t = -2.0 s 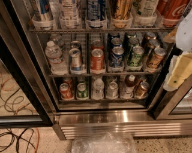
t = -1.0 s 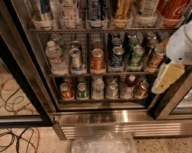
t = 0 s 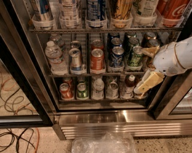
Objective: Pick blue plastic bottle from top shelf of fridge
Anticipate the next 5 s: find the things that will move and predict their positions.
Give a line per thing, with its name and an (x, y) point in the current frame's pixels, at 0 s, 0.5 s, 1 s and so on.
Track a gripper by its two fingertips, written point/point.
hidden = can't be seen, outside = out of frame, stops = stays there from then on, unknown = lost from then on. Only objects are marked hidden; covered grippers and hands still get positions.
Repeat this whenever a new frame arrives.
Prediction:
robot gripper: (135, 91)/(142, 50) (131, 92)/(139, 52) (127, 92)/(136, 54) (121, 95)/(138, 60) (115, 97)/(139, 66) (110, 98)/(138, 70) (106, 96)/(134, 68) (98, 94)/(128, 62) (90, 92)/(122, 56) (84, 94)/(118, 58) (76, 90)/(112, 54)

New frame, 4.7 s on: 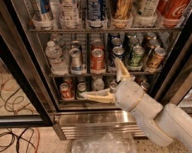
robot gripper: (82, 94)/(117, 59) (72, 88)/(110, 51) (63, 82)/(104, 44) (53, 77)/(98, 39) (41, 76)/(93, 38) (32, 75)/(91, 39) (31, 74)/(92, 41) (32, 72)/(95, 47) (36, 70)/(99, 49) (38, 66)/(99, 45) (34, 55)/(96, 32)

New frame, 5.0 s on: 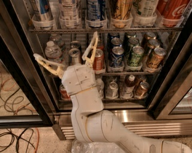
robot gripper: (34, 55)/(96, 32) (32, 52)/(94, 33) (31, 45)/(93, 32) (31, 37)/(93, 31) (34, 32)/(96, 31) (41, 36)/(105, 33) (47, 40)/(113, 34) (51, 44)/(117, 34) (49, 48)/(113, 33) (44, 47)/(109, 32) (39, 45)/(105, 32)

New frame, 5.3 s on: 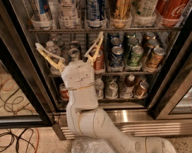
robot gripper: (36, 44)/(102, 32) (34, 38)/(99, 31) (33, 36)/(98, 31) (30, 32)/(95, 26) (26, 29)/(93, 22) (24, 26)/(90, 19) (23, 26)/(89, 20) (26, 22)/(92, 18) (31, 19)/(96, 17) (32, 20)/(96, 15) (29, 22)/(91, 13)

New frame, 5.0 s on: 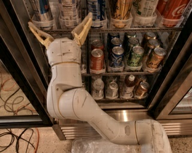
robot gripper: (29, 22)/(91, 13) (27, 18)/(88, 12) (27, 11)/(87, 11) (29, 13)/(90, 13) (32, 15)/(93, 14) (35, 16)/(93, 14) (41, 13)/(89, 12) (47, 11)/(83, 10) (42, 13)/(88, 11) (45, 11)/(84, 9) (47, 7)/(82, 6)

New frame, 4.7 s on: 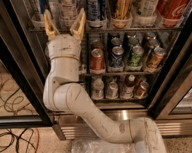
plastic bottle with white label: (70, 8) (70, 8) (70, 8) (69, 8) (69, 7) (68, 7) (67, 4) (66, 2) stops
robot gripper: (47, 10)/(83, 8) (47, 6)/(82, 5) (47, 2)/(81, 2) (48, 0)/(81, 0) (51, 0)/(80, 0) (54, 0)/(78, 0) (54, 0)/(77, 0) stops

